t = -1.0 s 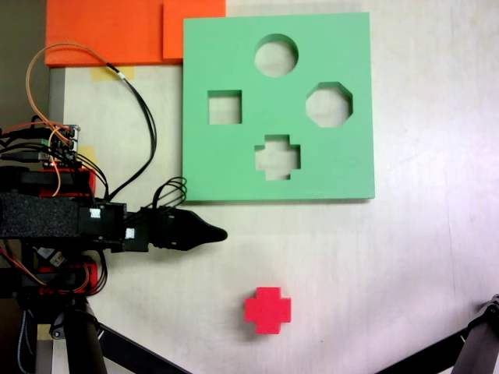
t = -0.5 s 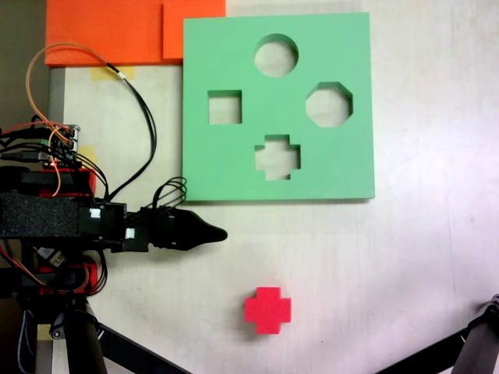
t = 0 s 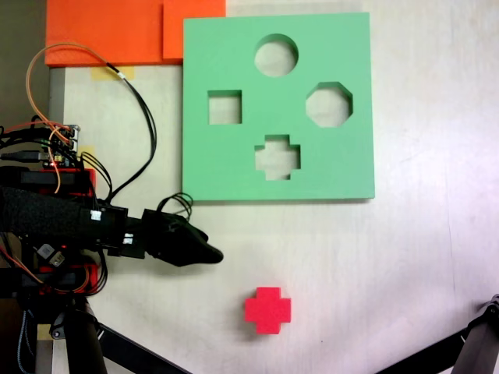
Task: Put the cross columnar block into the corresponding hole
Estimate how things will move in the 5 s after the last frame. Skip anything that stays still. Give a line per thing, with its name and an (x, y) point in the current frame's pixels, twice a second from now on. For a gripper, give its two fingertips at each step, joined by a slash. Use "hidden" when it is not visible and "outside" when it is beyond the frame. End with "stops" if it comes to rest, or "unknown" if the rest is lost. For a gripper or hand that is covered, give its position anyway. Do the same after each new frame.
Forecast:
red cross-shaped block: (267, 310) (267, 310) (267, 310) (267, 310) (267, 310) (267, 309) (266, 290) (263, 250) (260, 210) (262, 177) (271, 156)
black robot gripper: (222, 256)/(218, 253) (192, 289)/(196, 257) (205, 316)/(212, 269) (233, 336)/(240, 281) (259, 346)/(264, 287) (266, 340)/(269, 290) (262, 310)/(265, 273) (256, 268)/(260, 230) (251, 227)/(254, 187) (251, 193)/(255, 154) (261, 171)/(263, 134)

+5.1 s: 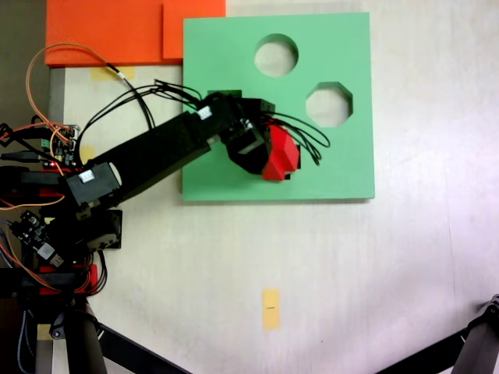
black robot gripper: (264, 167)/(265, 130) (264, 164)/(264, 127) (260, 162)/(261, 124) (256, 165)/(257, 127) (257, 167)/(259, 129) (259, 166)/(260, 127) (261, 165)/(262, 126) (265, 167)/(266, 128) (270, 177)/(272, 130) (256, 193)/(248, 135) (240, 217)/(222, 181)

